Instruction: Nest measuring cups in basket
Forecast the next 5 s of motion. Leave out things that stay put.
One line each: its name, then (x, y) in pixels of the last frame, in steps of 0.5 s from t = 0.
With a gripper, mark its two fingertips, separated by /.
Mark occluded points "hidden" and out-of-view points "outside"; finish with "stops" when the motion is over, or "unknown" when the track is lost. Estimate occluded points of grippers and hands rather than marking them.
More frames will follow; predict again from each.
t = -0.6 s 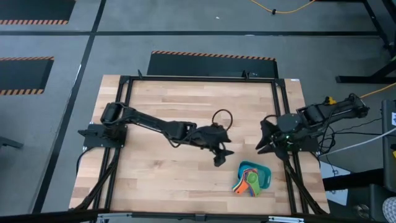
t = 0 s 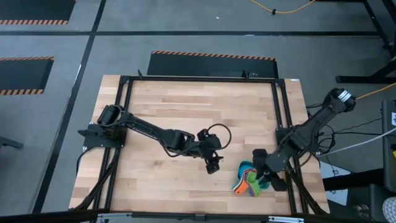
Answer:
robot's left gripper: (220, 146)/(224, 157) (220, 147)/(224, 158) (220, 147)/(224, 158) (220, 149)/(223, 160) (220, 148)/(224, 159) (205, 131)/(208, 145) (170, 109)/(172, 124) (165, 107)/(167, 120) (156, 106)/(157, 118) (153, 109)/(154, 120) (156, 113)/(157, 123)
robot's right gripper: (259, 183)/(257, 179) (255, 185)/(253, 181) (251, 174)/(249, 170) (249, 172)/(247, 167) (250, 172)/(248, 168) (258, 168)/(255, 163) (267, 164)/(263, 159) (277, 147)/(273, 142) (276, 138)/(274, 132) stops

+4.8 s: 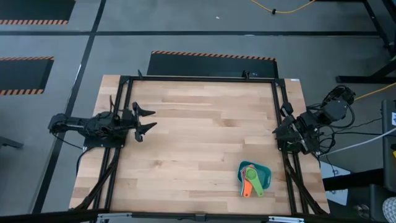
robot's right gripper: (274, 139)/(272, 134) (275, 139)/(272, 133) (274, 140)/(271, 135) (263, 146)/(261, 141) (253, 141)/(252, 136) (249, 129)/(249, 124) (249, 117)/(250, 113) (247, 123)/(248, 119) stops

